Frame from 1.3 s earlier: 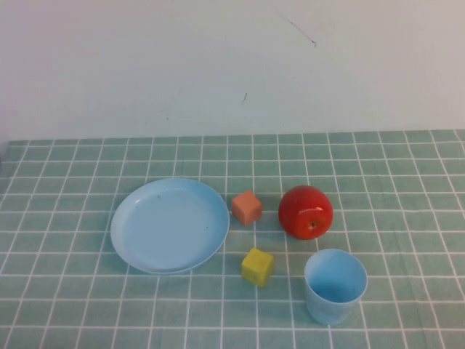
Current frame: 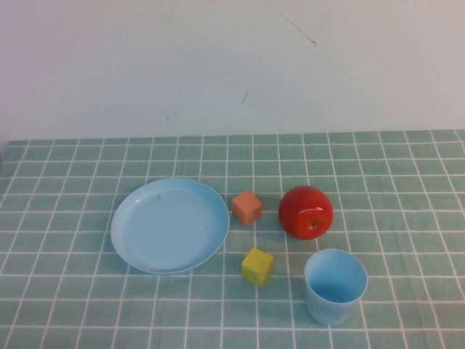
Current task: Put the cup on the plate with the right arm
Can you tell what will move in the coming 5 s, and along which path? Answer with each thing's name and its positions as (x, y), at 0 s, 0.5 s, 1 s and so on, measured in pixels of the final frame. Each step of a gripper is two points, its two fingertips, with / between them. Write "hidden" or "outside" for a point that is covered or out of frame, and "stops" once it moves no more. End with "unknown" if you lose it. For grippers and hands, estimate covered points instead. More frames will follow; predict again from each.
light blue cup: (335, 286) (335, 286) (335, 286) (335, 286) (335, 286) (335, 286) (335, 286) (325, 264) (268, 195) (201, 199) (189, 210)
robot's right gripper: outside outside outside outside outside (439, 216)/(439, 216) (367, 258)/(384, 247) (346, 266)/(352, 263) (289, 172)/(290, 171) (200, 181)/(201, 181) (197, 197)/(203, 191)

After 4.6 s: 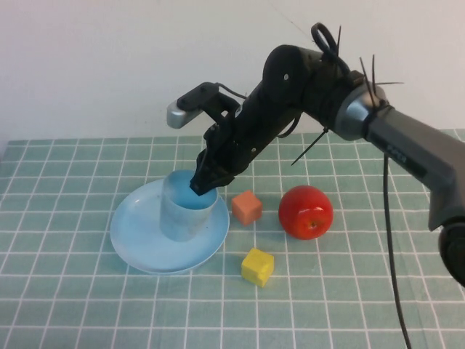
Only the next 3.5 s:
light blue cup: (188, 205) (190, 211) (196, 211) stops
robot's right gripper: (197, 187)/(198, 186) (197, 193)/(204, 186) (201, 118)/(203, 116) (317, 56)/(317, 56) outside outside outside outside

